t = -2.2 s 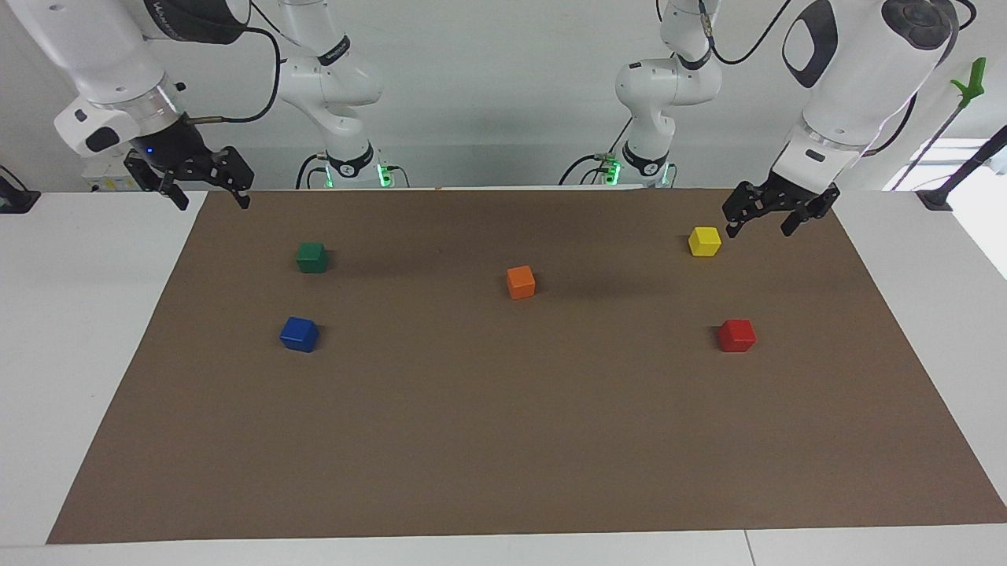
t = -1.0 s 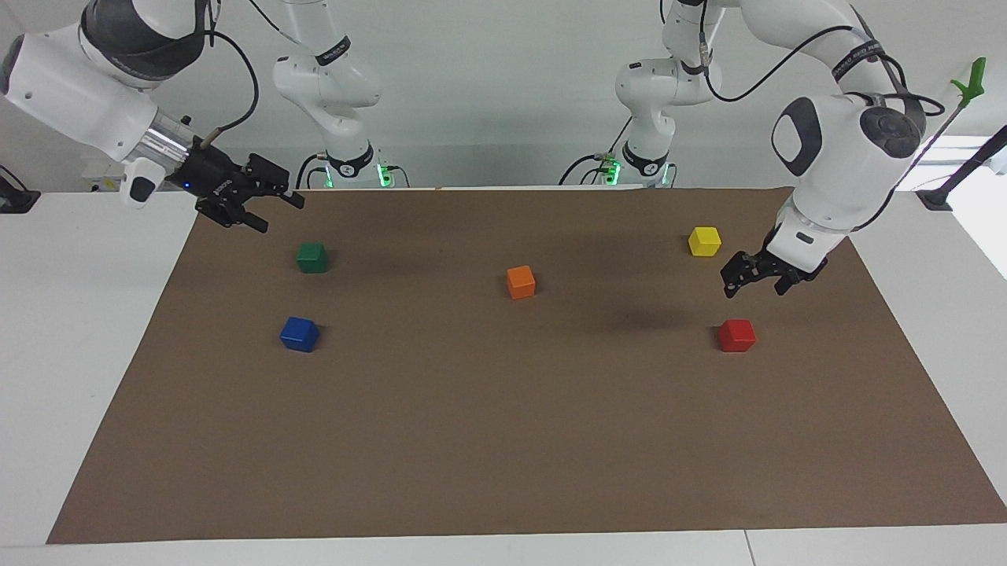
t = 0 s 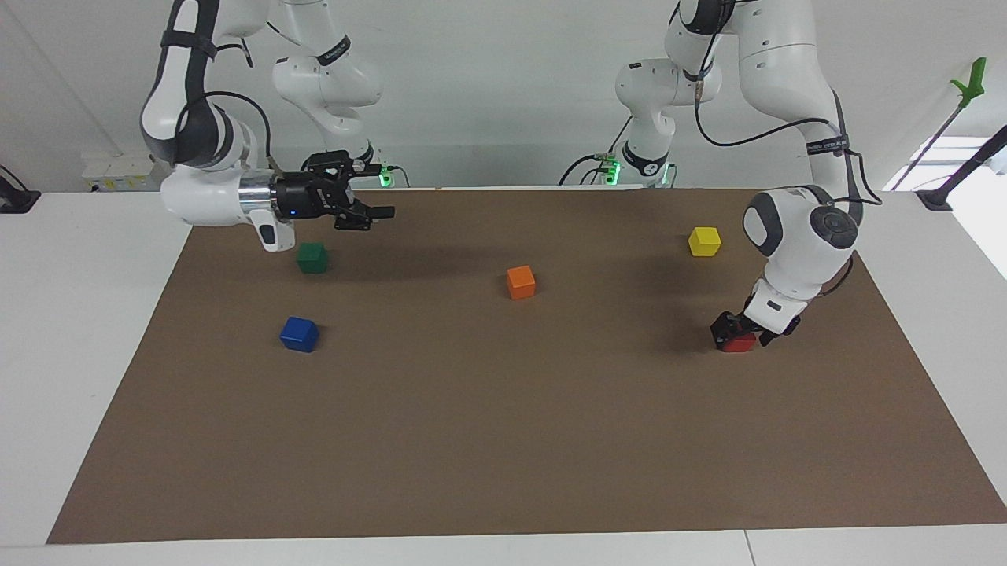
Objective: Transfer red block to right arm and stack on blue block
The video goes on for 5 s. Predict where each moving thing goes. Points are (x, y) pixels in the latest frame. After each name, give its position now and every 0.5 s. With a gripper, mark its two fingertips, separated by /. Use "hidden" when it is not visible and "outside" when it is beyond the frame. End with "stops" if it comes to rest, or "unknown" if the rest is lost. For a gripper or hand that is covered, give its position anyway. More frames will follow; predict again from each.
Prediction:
red block: (736, 335) (739, 329) (709, 289) (610, 250) (513, 213) (479, 205) stops
robot's left gripper: (719, 346)/(760, 343) (728, 338)/(751, 336) (694, 298)/(713, 289) (558, 255)/(570, 241) (510, 233)/(513, 210) (477, 224)/(477, 200) (477, 226)/(475, 201) (482, 222)/(476, 200) (482, 222)/(476, 199) (483, 223)/(477, 200) (491, 218)/(479, 180)
robot's right gripper: (396, 210)/(384, 170) (469, 168)/(443, 130) (476, 170)/(446, 141) (476, 171)/(446, 142) (482, 191)/(453, 164) (496, 211)/(468, 185) (496, 210)/(470, 186) (496, 208)/(476, 189) stops

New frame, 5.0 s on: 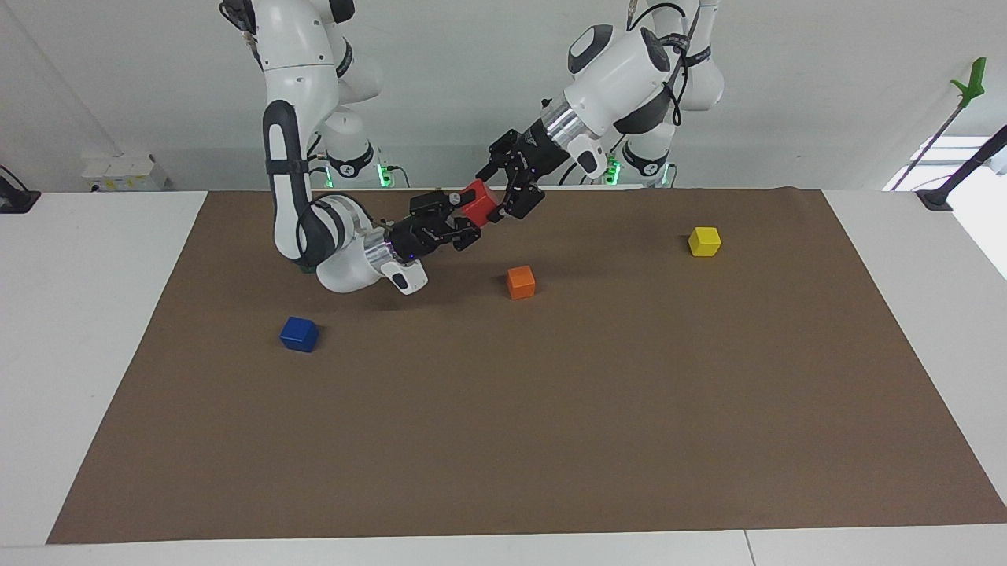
red block: (478, 203) (477, 206) (460, 216) (441, 182) (399, 171) (344, 197) (302, 239) (296, 276) (292, 310) (284, 318) (287, 322)
robot's left gripper: (489, 218)/(478, 181) (561, 241)/(539, 201) (666, 269)/(654, 235) (717, 255)/(744, 226) (749, 246)/(798, 233) (732, 233)/(784, 226) (747, 229)/(799, 224) (750, 226)/(802, 221) (741, 225)/(794, 221) stops
robot's right gripper: (494, 211)/(477, 194) (490, 212)/(473, 196) (473, 226)/(460, 208) (451, 197)/(447, 173) (399, 184)/(412, 162) (337, 203)/(365, 194) (288, 241)/(320, 240) (282, 291)/(310, 293) (282, 312)/(308, 315) (274, 323)/(299, 326) (277, 326)/(302, 330)

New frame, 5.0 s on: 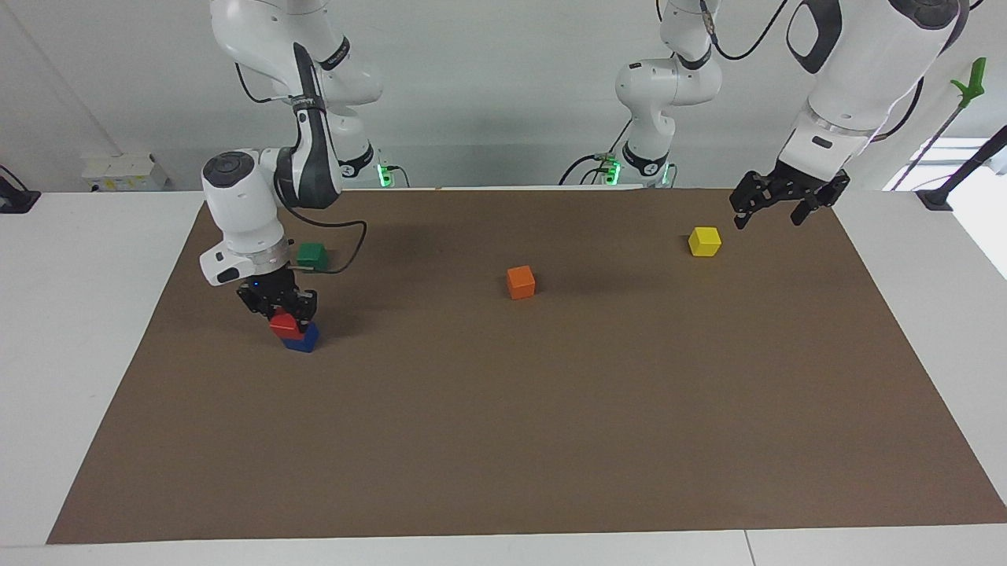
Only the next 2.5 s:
robot's right gripper: (277, 326)/(302, 330) (271, 323)/(306, 329) (266, 320)/(308, 328) (225, 277)/(278, 281) (202, 208)/(262, 205) (177, 182)/(239, 180)

